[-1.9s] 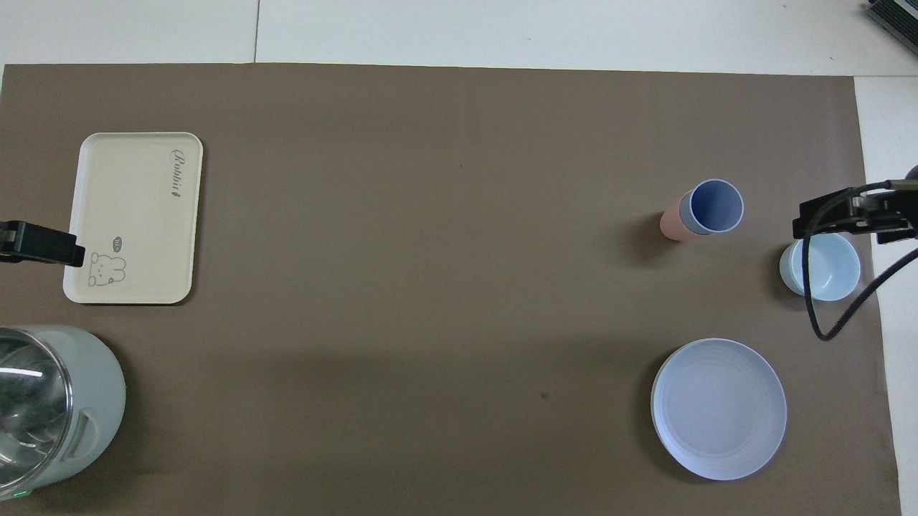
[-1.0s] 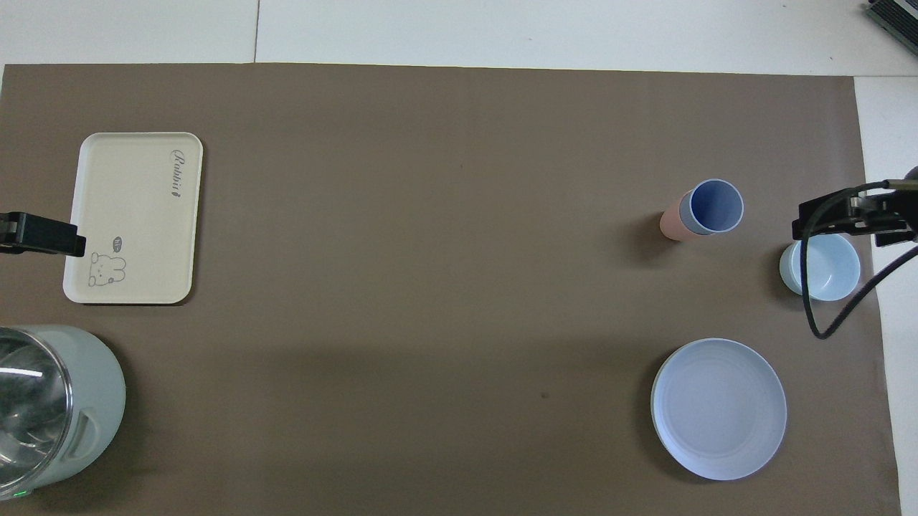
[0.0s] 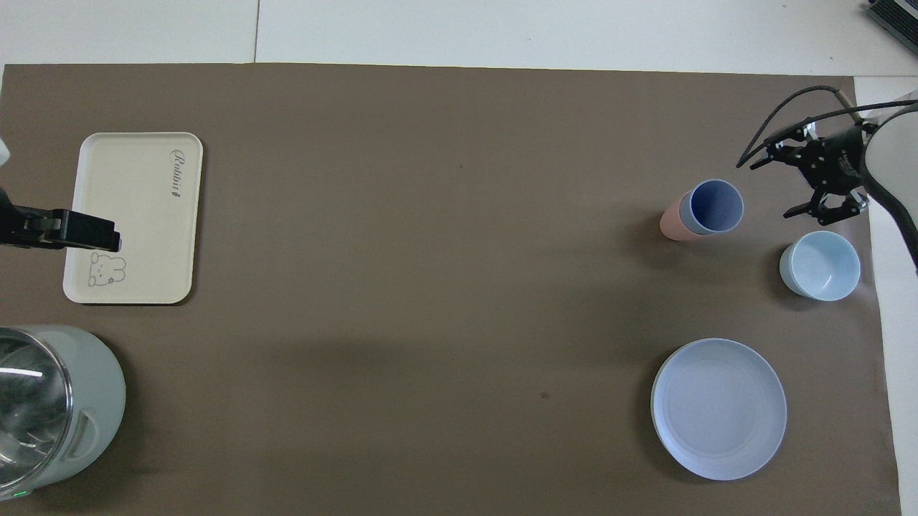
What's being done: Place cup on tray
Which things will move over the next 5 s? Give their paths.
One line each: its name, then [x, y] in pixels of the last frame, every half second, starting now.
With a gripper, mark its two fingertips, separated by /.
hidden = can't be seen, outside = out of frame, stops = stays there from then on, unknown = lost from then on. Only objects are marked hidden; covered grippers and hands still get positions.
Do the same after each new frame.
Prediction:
blue cup: [704, 211] [704, 211] [704, 211] [703, 210] [697, 211] [669, 212] [540, 210] [466, 226] [451, 229] stops
pink cup: [696, 214] [696, 214] [696, 214] [694, 214] [689, 215] [661, 215] [538, 215] [466, 229] [451, 232] stops
robot's left gripper: [109, 241]/[27, 238] [96, 241]/[13, 240] [95, 241]/[12, 240] [96, 260]/[13, 257] [88, 260]/[5, 255] [92, 257]/[7, 258] [239, 220]/[165, 246] [416, 240]/[355, 275] [436, 237]/[379, 271] [442, 220]/[395, 254] [438, 229]/[413, 247]
robot's right gripper: [787, 210]/[755, 166] [740, 214]/[720, 170] [713, 226]/[697, 182] [699, 235]/[684, 190] [686, 241]/[674, 198] [634, 239]/[621, 197] [532, 242]/[523, 195] [464, 262]/[454, 214] stops

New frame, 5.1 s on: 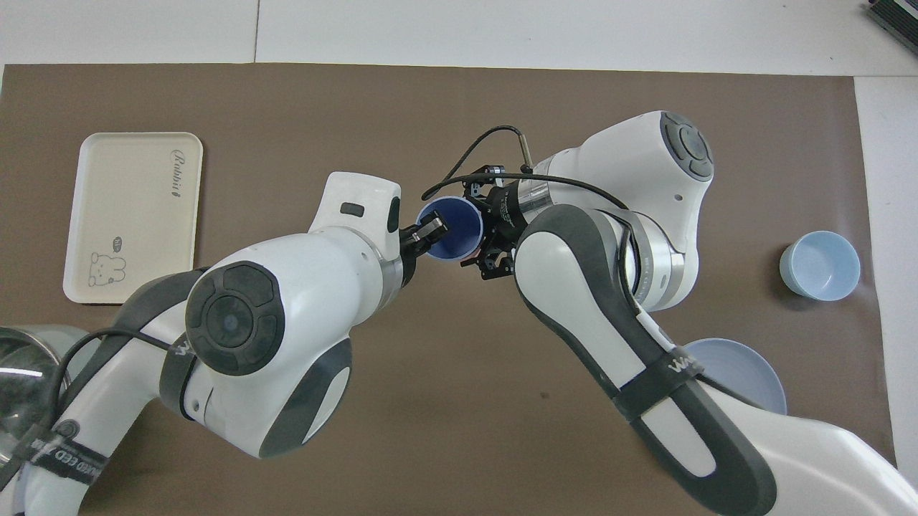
blue cup: [450, 229] [450, 222] [401, 217] [353, 213] [286, 208] [139, 204] [95, 204] [124, 213] stops
pink cup: [450, 232] [456, 224] [513, 207] [570, 189] [626, 179] [683, 202] [707, 216] stops
robot's left gripper: [437, 229]/[416, 244] [434, 229]/[425, 236] [430, 229]/[428, 231] [397, 255]/[395, 257] [229, 212]/[227, 214] [37, 208]/[35, 210] [79, 213]/[77, 213] [87, 215]/[84, 215] [93, 214]/[71, 218] [88, 201]/[32, 202] [146, 239]/[76, 235]
robot's right gripper: [466, 253]/[457, 204] [468, 250]/[459, 201] [470, 248]/[461, 199] [509, 224]/[506, 175] [620, 205]/[629, 162] [682, 227]/[690, 187] [691, 239]/[697, 199] [691, 242]/[697, 198] [703, 237]/[710, 187] [741, 236]/[731, 181] [742, 240]/[698, 201]

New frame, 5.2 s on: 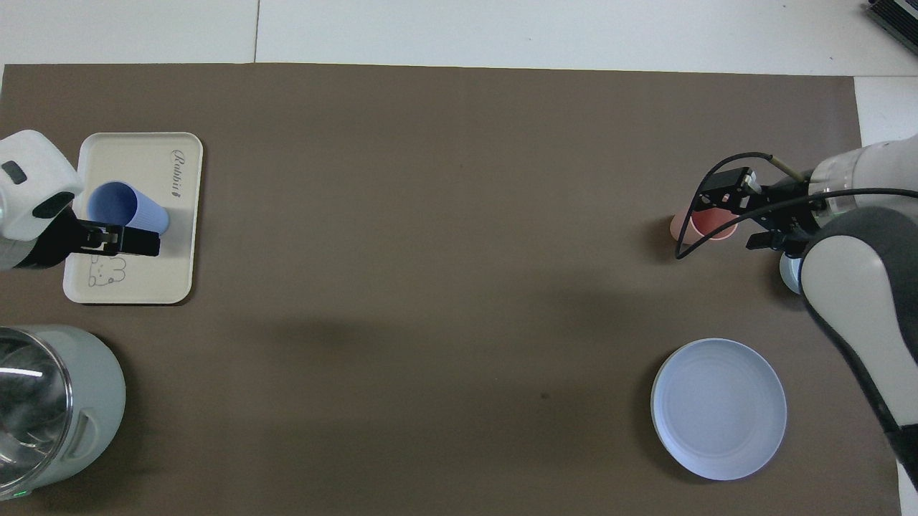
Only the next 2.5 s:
robot's left gripper: [156, 253]/[81, 248] [114, 256]/[27, 254] [99, 249]/[14, 248] [107, 245]/[25, 242] [100, 242]/[17, 240] [96, 243]/[11, 240]
robot's right gripper: [761, 239]/[707, 211] [849, 228]/[776, 217] [883, 233]/[802, 228] [865, 243]/[785, 239] stops

